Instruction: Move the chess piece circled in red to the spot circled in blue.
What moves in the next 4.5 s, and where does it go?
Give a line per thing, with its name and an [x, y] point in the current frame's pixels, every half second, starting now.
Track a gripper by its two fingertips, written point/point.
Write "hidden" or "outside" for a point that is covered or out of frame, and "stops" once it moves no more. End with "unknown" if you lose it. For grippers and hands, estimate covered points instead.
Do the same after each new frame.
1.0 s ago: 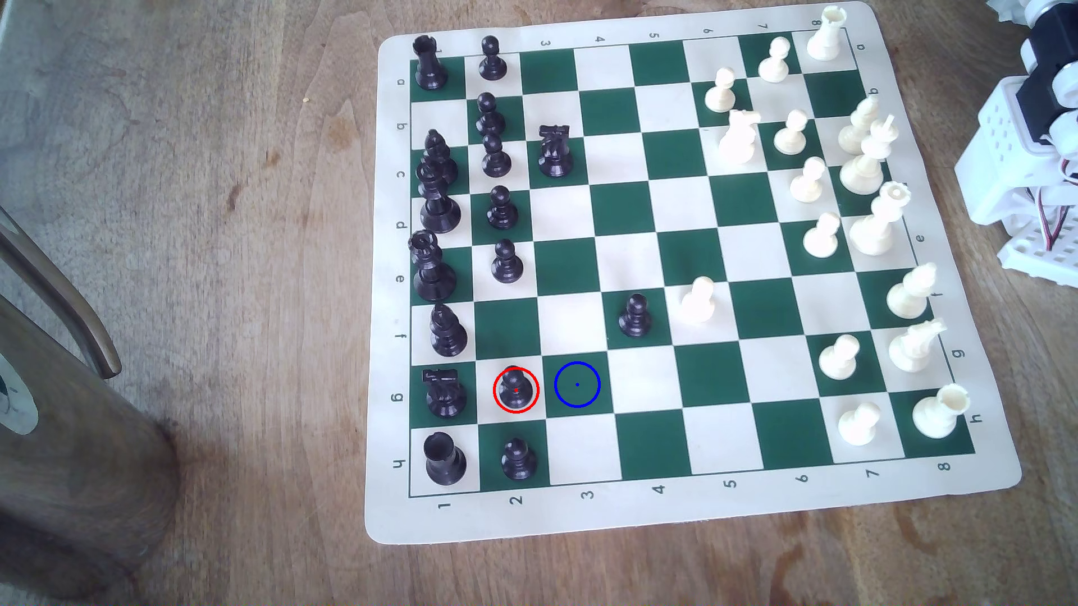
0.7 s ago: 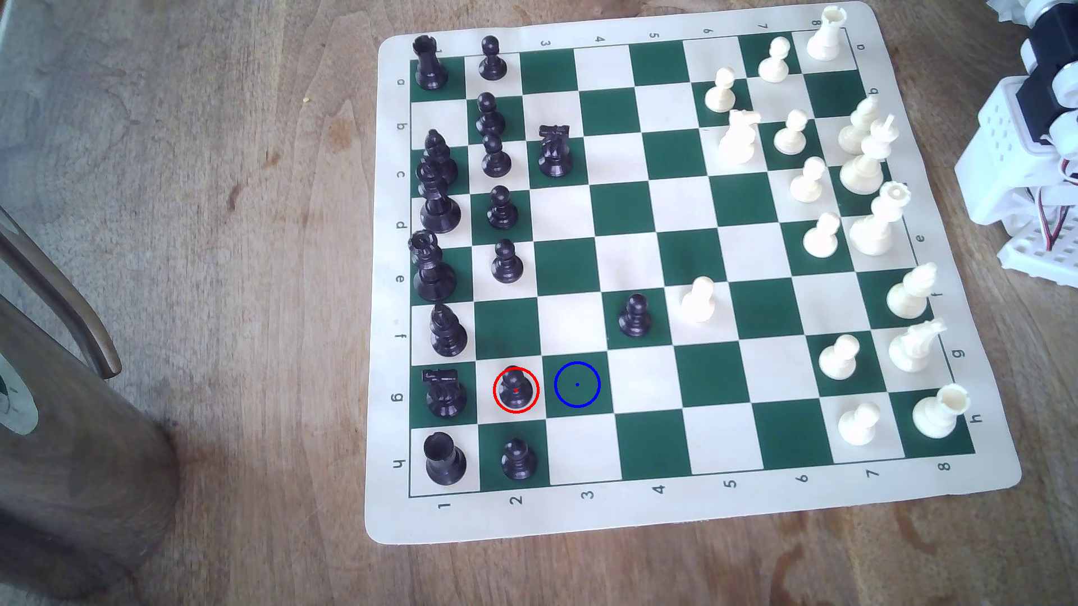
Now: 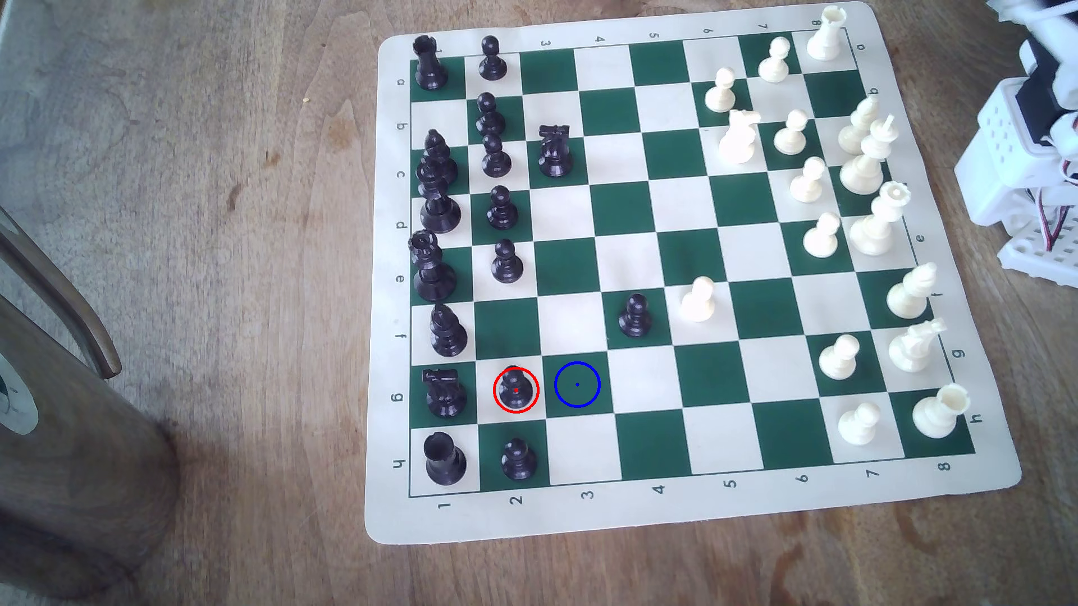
black pawn: [514, 387] [514, 387] [514, 387] [514, 387] [514, 387] [514, 387] [515, 385] [536, 374] [594, 363] [578, 372]
gripper: outside [696, 189]/[695, 189] [588, 334]/[587, 327] [533, 393]/[529, 373] [514, 376]/[511, 352] [501, 388]/[499, 366] [507, 403]/[506, 393] [528, 360]/[526, 350] [586, 380]/[583, 369] [573, 383]/[571, 373]

